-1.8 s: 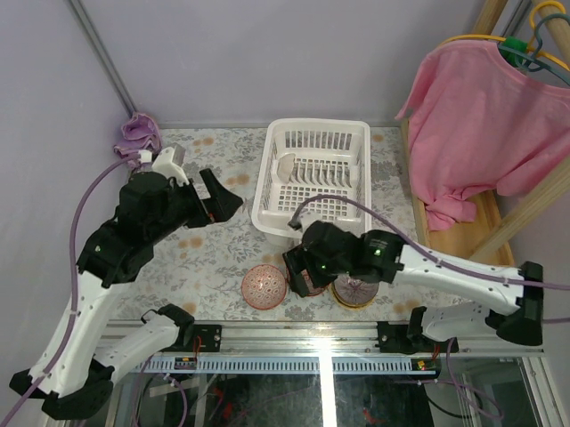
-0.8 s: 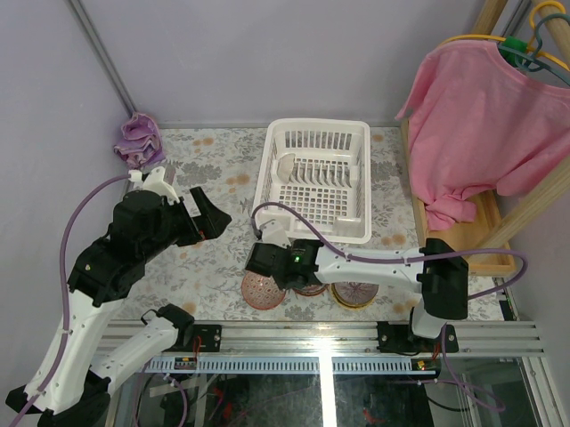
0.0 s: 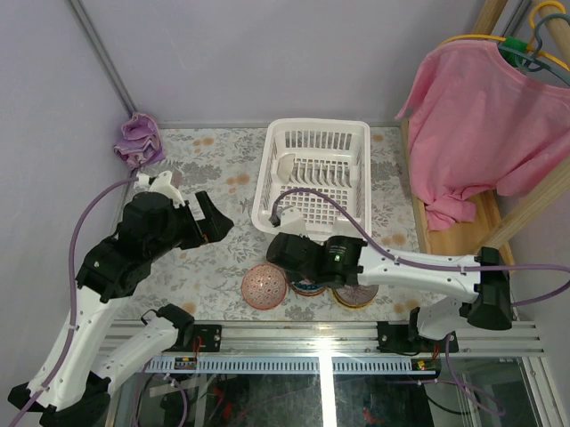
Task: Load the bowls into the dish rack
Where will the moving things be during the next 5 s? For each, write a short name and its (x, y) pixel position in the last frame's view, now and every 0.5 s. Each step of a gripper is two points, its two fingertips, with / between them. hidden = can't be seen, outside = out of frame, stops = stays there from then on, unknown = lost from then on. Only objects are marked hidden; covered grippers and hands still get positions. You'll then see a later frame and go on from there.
grey patterned bowl with red interior: (307, 265) (307, 270) (308, 270) (308, 270) (308, 266) (316, 238) (336, 178) (334, 155) (328, 155) (310, 158) (299, 162)
robot's left gripper: (203, 229)/(233, 223) (206, 238)/(235, 232) (207, 238)/(236, 232) (208, 238)/(236, 232) (208, 239)/(237, 233) (214, 236)/(243, 230) (232, 217)/(261, 211) (239, 210)/(267, 206) (246, 206)/(262, 203) stops
robot's right gripper: (289, 265)/(289, 265) (295, 271)/(296, 271) (289, 274)/(299, 270) (287, 276)/(295, 273) (292, 273)/(292, 273) (291, 246)/(291, 246) (329, 161)/(329, 161) (333, 140)/(333, 140) (326, 145)/(326, 145) (308, 148)/(308, 148) (299, 149)/(300, 149)

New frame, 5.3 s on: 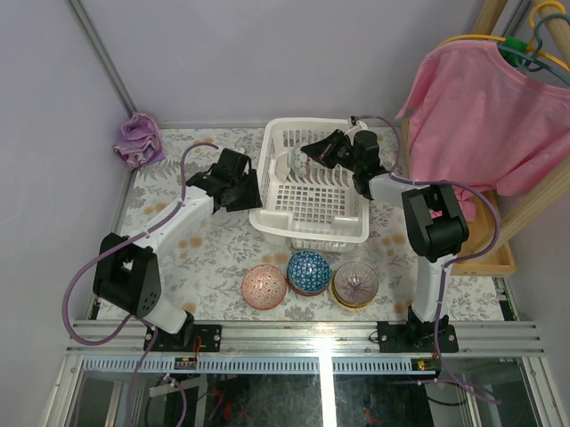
grey patterned bowl with red interior: (299, 160) (301, 161) (302, 161) (302, 161) (303, 160) (304, 160) (305, 160) (312, 164) (318, 168) stops
robot's right gripper: (302, 149)/(302, 149) (305, 151)/(305, 151) (308, 151)/(308, 151) (307, 151)/(307, 151) (309, 152)/(309, 152) (311, 152)/(312, 152) (312, 153)/(312, 154) (331, 154)/(333, 156) (332, 159)/(335, 161) (324, 167)/(328, 168) (306, 175)/(327, 182)

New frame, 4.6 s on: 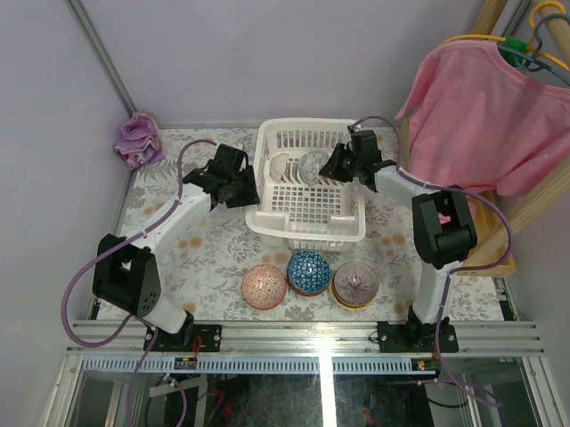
blue bowl with red and white exterior: (308, 271) (308, 271) (308, 271) (308, 271) (308, 271) (308, 271) (308, 271) (308, 271) (308, 259) (309, 208) (307, 171)
robot's left gripper: (249, 202)/(259, 200) (249, 202)/(259, 200) (242, 199)/(262, 196) (227, 190)/(256, 184) (217, 203)/(246, 196) (211, 212)/(241, 204) (211, 214)/(241, 206) (211, 214)/(241, 206) (212, 214)/(242, 206) (217, 213)/(247, 206) (229, 211)/(258, 204)
robot's right gripper: (319, 172)/(323, 174) (307, 173)/(329, 180) (316, 155)/(340, 162) (319, 200)/(341, 202) (296, 285)/(314, 275) (275, 284)/(293, 274) (279, 280)/(294, 272) (281, 279)/(294, 272) (289, 274)/(289, 274) (301, 224)/(301, 224) (307, 148)/(307, 148)

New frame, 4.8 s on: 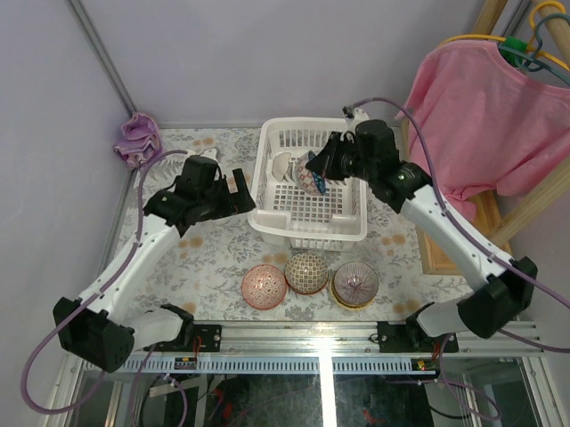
blue bowl with red and white exterior: (309, 173) (302, 165) (294, 156) (297, 155) (301, 155) (302, 159) (301, 160) (303, 161) (314, 165) (314, 165) (304, 163)
robot's left gripper: (225, 211)/(254, 204) (237, 209)/(260, 204) (243, 205)/(257, 202) (246, 204)/(258, 202) (247, 204)/(258, 201) (248, 203)/(258, 201) stops
robot's right gripper: (308, 165)/(308, 165) (298, 134)/(298, 134) (299, 146)/(299, 146) (306, 146)/(306, 146) (312, 145)/(312, 145) (312, 152)/(312, 152) (310, 150)/(310, 150) (316, 152)/(316, 152) (332, 160)/(332, 160) (330, 160)/(330, 160) (315, 153)/(315, 153)

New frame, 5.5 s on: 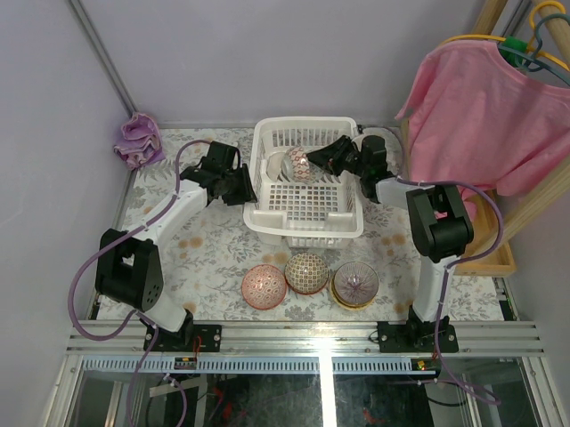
blue bowl with red and white exterior: (297, 164) (291, 183) (289, 188) (289, 188) (289, 188) (292, 189) (292, 189) (292, 189) (289, 190) (290, 177) (295, 175)
robot's left gripper: (251, 200)/(257, 198) (251, 200)/(256, 198) (251, 200)/(256, 198) (251, 200)/(256, 199) (254, 198)/(257, 197) (257, 197)/(260, 196) (257, 197)/(260, 196) (257, 197)/(260, 196) (256, 197)/(259, 197) (252, 198)/(258, 196) (240, 176)/(256, 172)
robot's right gripper: (307, 154)/(308, 157) (288, 164)/(292, 168) (307, 153)/(324, 161) (308, 159)/(331, 172) (300, 165)/(323, 178) (306, 181)/(325, 193) (295, 161)/(317, 171) (298, 186)/(319, 191) (300, 195)/(304, 196) (306, 182)/(306, 182) (310, 172)/(310, 172)

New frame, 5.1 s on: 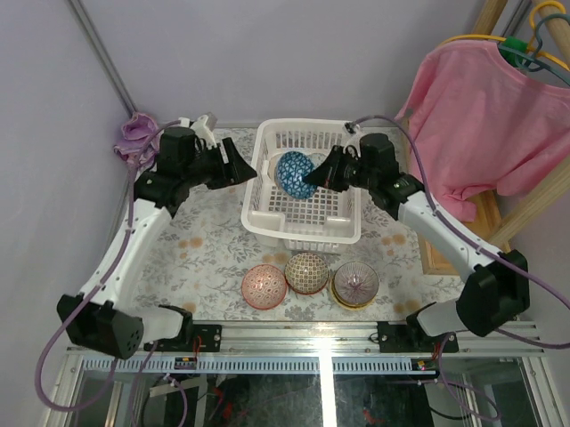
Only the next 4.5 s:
blue bowl with red and white exterior: (296, 175) (297, 203) (314, 197) hidden hidden hidden hidden hidden hidden hidden
robot's left gripper: (240, 176)/(256, 172) (243, 185)/(256, 182) (242, 188)/(260, 185) (250, 192)/(270, 188) (242, 194)/(261, 188) (237, 190)/(255, 184) stops
robot's right gripper: (305, 179)/(305, 179) (302, 206)/(302, 206) (324, 200)/(324, 200) (354, 171)/(354, 171) (339, 128)/(339, 128) (329, 113)/(330, 113) (340, 132)/(340, 132) (337, 142)/(341, 136) (338, 138)/(350, 125) (341, 126)/(355, 113)

